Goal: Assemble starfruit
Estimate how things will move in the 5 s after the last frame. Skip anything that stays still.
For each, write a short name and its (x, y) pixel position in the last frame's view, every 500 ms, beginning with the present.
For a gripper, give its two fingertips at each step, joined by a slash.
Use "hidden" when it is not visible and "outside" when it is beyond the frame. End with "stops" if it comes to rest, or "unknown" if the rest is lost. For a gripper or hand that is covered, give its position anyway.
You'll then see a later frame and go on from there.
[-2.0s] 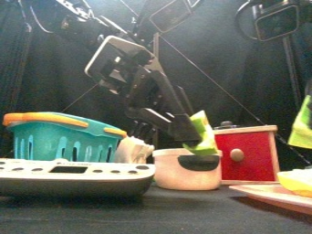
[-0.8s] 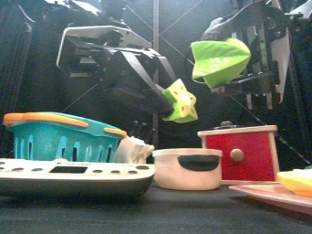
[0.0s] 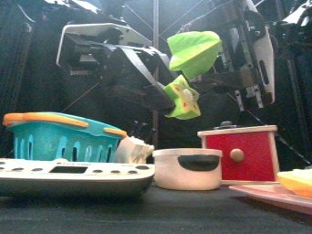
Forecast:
short green starfruit piece: (181, 99) (181, 99) (194, 106) (195, 123) (195, 171) (191, 186) (192, 186) (196, 185) (196, 180) (190, 163) (185, 159)
long green starfruit piece: (194, 54) (242, 39) (213, 66) (226, 71) (255, 88) (272, 94) (272, 96) (274, 101) (274, 102) (274, 104) (272, 106)
white and grey toy stove: (71, 178) (71, 178) (71, 178) (71, 178) (71, 178) (71, 178) (70, 178) (66, 178) (63, 178) stops
left gripper: (173, 108)/(182, 100) (172, 108)/(182, 100) (178, 109)/(186, 103) (175, 112)/(184, 108) (159, 125)/(177, 120) (164, 147)/(181, 148) (161, 174)/(179, 169) (181, 202)/(188, 177) (187, 199)/(190, 180) (183, 182)/(186, 169) (177, 164)/(182, 157)
right gripper: (180, 35)/(192, 85) (222, 15)/(246, 80) (194, 46)/(215, 94) (206, 51)/(228, 100) (236, 69)/(257, 114) (253, 77)/(274, 119) (254, 78)/(274, 121) (255, 84)/(276, 126) (255, 86)/(276, 128) (255, 87)/(275, 130) (254, 90)/(274, 132)

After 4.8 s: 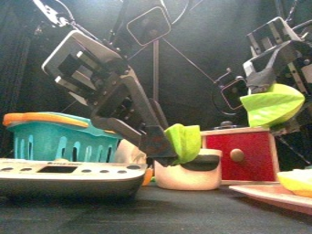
short green starfruit piece: (181, 144) (192, 180) (198, 182) (205, 184) (210, 185) (210, 185) (208, 185) (198, 177) (178, 153) (169, 127) (172, 115)
long green starfruit piece: (272, 105) (273, 106) (274, 109) (275, 112) (276, 115) (276, 117) (276, 118) (274, 108) (259, 75) (220, 51) (175, 61)
white and grey toy stove: (63, 178) (63, 178) (63, 178) (62, 178) (61, 178) (56, 178) (57, 178) (55, 178) stops
left gripper: (173, 160)/(177, 151) (181, 170)/(189, 166) (188, 177)/(193, 170) (194, 184)/(197, 175) (200, 192)/(200, 179) (209, 199)/(203, 182) (220, 193)/(208, 180) (206, 188)/(199, 175) (175, 165)/(180, 154) (161, 140)/(174, 130) (165, 129)/(173, 118)
right gripper: (253, 89)/(273, 131) (254, 91)/(274, 133) (255, 94)/(276, 136) (256, 96)/(277, 139) (257, 99)/(278, 141) (257, 101)/(278, 143) (257, 102)/(279, 144) (254, 91)/(276, 135) (239, 55)/(260, 105) (204, 35)/(224, 82) (168, 51)/(182, 83)

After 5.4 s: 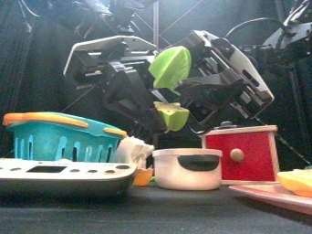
short green starfruit piece: (171, 116) (173, 106) (166, 103) (152, 72) (137, 64) (126, 83) (124, 88) (132, 101) (136, 103) (140, 100) (137, 94)
long green starfruit piece: (171, 68) (169, 65) (182, 67) (202, 72) (204, 80) (194, 87) (174, 77) (158, 63) (148, 57) (141, 57) (139, 67)
left gripper: (164, 129)/(173, 119) (166, 121)/(174, 109) (159, 117)/(170, 105) (149, 77)/(152, 74) (138, 63)/(137, 69) (125, 82)/(129, 90) (119, 90)/(126, 86) (124, 105)/(134, 98) (128, 108)/(139, 99) (132, 107)/(142, 97) (130, 101)/(140, 92)
right gripper: (165, 58)/(178, 88) (164, 54)/(175, 84) (174, 55)/(190, 86) (191, 61)/(209, 90) (195, 70)/(208, 95) (187, 77)/(196, 100) (164, 66)/(174, 93) (152, 54)/(158, 79) (146, 50)/(147, 72) (142, 51)/(138, 69) (140, 60)/(135, 79)

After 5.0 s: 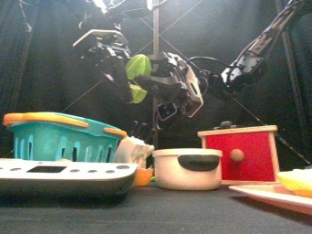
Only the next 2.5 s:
short green starfruit piece: (137, 94) (137, 94) (135, 96) (135, 96) (135, 97) (133, 102)
long green starfruit piece: (138, 68) (137, 72) (136, 76) (136, 77) (136, 80) (136, 85)
left gripper: (130, 101)/(139, 92) (130, 101)/(139, 92) (129, 104)/(138, 94) (129, 104)/(138, 94) (130, 105)/(138, 95) (128, 107)/(137, 99)
right gripper: (140, 60)/(135, 79) (139, 64)/(133, 83) (139, 68)/(133, 87) (139, 69)/(132, 88) (139, 72)/(132, 91) (138, 76)/(132, 96)

